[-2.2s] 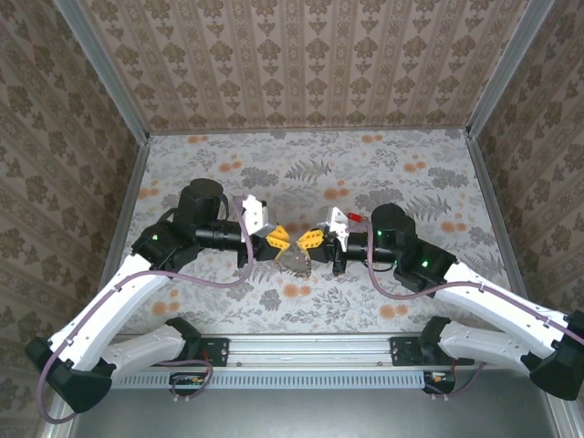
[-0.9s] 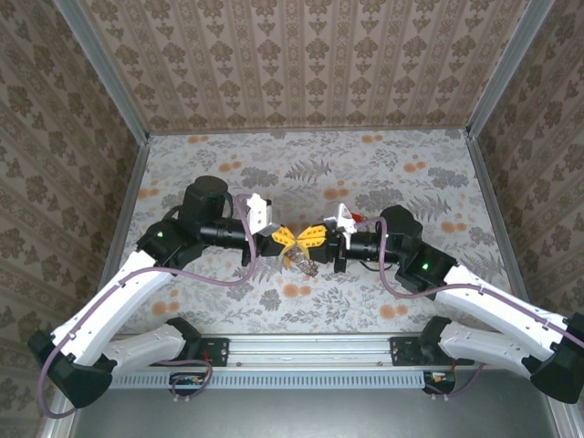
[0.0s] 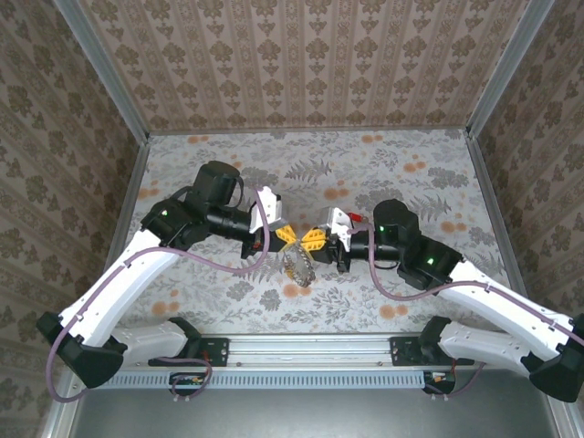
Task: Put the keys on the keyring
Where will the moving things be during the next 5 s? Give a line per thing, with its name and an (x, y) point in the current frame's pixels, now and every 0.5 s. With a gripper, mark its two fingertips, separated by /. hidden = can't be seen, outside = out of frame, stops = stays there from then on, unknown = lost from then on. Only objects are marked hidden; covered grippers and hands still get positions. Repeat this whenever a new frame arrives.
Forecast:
metal keyring plate: (298, 264) (297, 261) (297, 254) (300, 253) (303, 253) (306, 253) (302, 256) (300, 258) (298, 256) stops
key with yellow tag: (289, 271) (284, 270) (287, 258) hidden hidden hidden hidden (293, 263) (290, 262) (289, 261) (281, 264)
robot's left gripper: (295, 241)/(295, 241) (294, 237)/(294, 245) (285, 233)/(286, 245) (290, 227)/(291, 238) (294, 232)/(294, 234) (294, 234)/(294, 234) (291, 238)/(291, 238) stops
robot's right gripper: (302, 245)/(302, 240) (300, 242)/(300, 241) (299, 236)/(299, 235) (301, 234)/(301, 233) (301, 234)/(301, 233) (300, 236)/(303, 226) (332, 210)/(350, 195) (352, 206)/(371, 204) (352, 213)/(367, 210) (359, 207)/(371, 206) (357, 214)/(366, 214)

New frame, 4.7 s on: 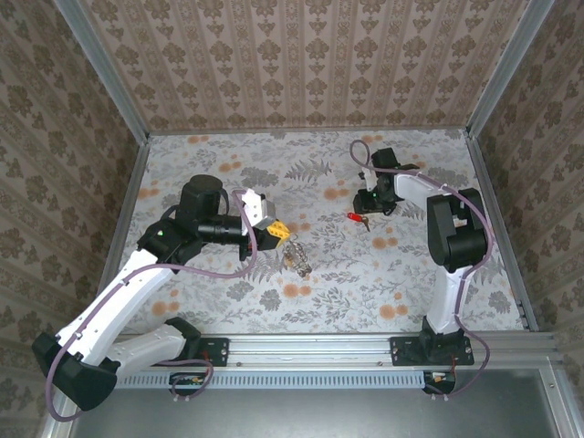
robot's right gripper: (358, 210)/(369, 209) (357, 216)/(366, 215) (357, 216)/(365, 215) (357, 217)/(362, 217) (357, 218)/(362, 217) (359, 220)/(365, 220) stops

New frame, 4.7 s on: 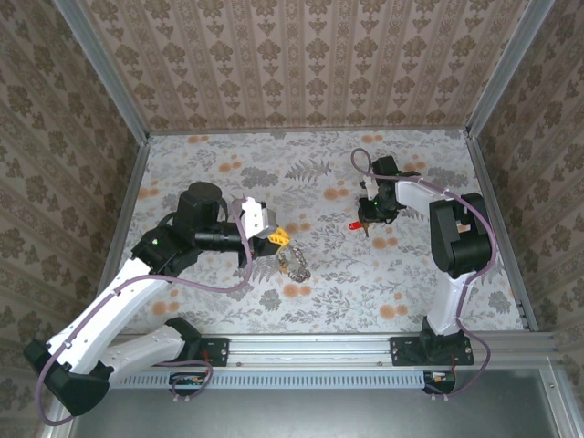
key with red tag: (359, 226) (359, 228) (353, 228) (326, 228) (307, 236) (295, 243) stops
robot's right gripper: (362, 220)/(365, 220) (362, 221)/(363, 220) (352, 213)/(353, 213) (325, 220)/(325, 219) (311, 234)/(311, 234) (298, 237)/(298, 236) stops

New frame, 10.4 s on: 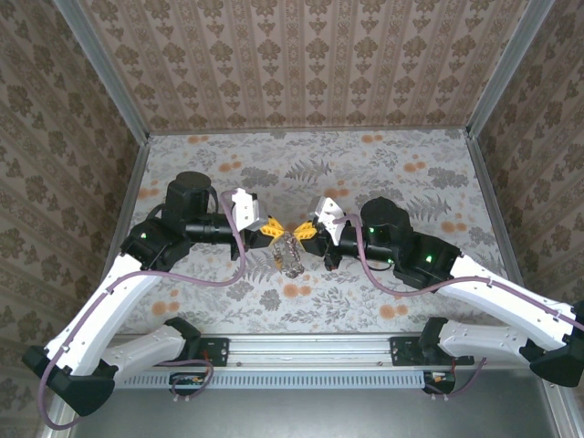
metal keyring plate: (288, 255) (287, 255) (287, 255) (287, 255) (287, 255) (287, 255) (287, 254) (286, 253) (286, 255) (288, 264) (290, 273)
key with red tag: (293, 240) (294, 240) (294, 241) (294, 241) (291, 240) (292, 240) (292, 240) (291, 240) (292, 239) (305, 237) (319, 234)
key with yellow tag: (277, 264) (280, 265) (276, 262) (278, 265) (276, 264) (274, 262) (274, 262) (275, 261) (274, 262) (269, 272) (265, 283)
robot's right gripper: (295, 235)/(295, 234) (295, 236)/(296, 235) (295, 237)/(296, 237) (295, 237)/(296, 237) (293, 237)/(293, 236) (295, 234)/(295, 233) (295, 234)/(295, 233) (293, 235)/(294, 234) (292, 235)/(293, 234) (298, 236)/(298, 235) (313, 231)/(313, 230)

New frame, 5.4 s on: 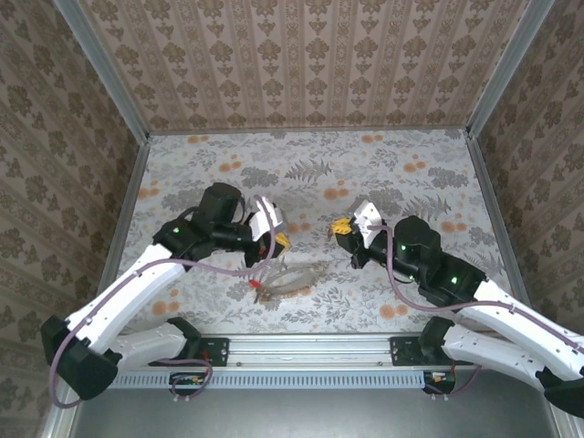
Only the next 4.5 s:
metal keyring plate: (292, 280) (305, 278) (305, 278) (305, 278) (305, 278) (305, 279) (305, 280) (304, 282) (304, 275) (306, 271)
key with red tag: (329, 232) (347, 227) (361, 222) (365, 225) (366, 225) stops
key with red and white tag: (255, 286) (263, 286) (265, 275) stops
robot's left gripper: (288, 246)/(288, 246) (295, 238)/(295, 239) (310, 224)/(316, 231) (316, 240)/(323, 248) (323, 247)/(328, 255) (323, 255)/(325, 260) (326, 260)/(327, 261) (324, 263)/(324, 263) (321, 249)/(321, 249) (321, 247)/(321, 247)
robot's right gripper: (333, 226)/(333, 225) (351, 219)/(352, 218) (366, 216)/(367, 216) (369, 219)/(370, 219) (370, 219)/(371, 219) stops

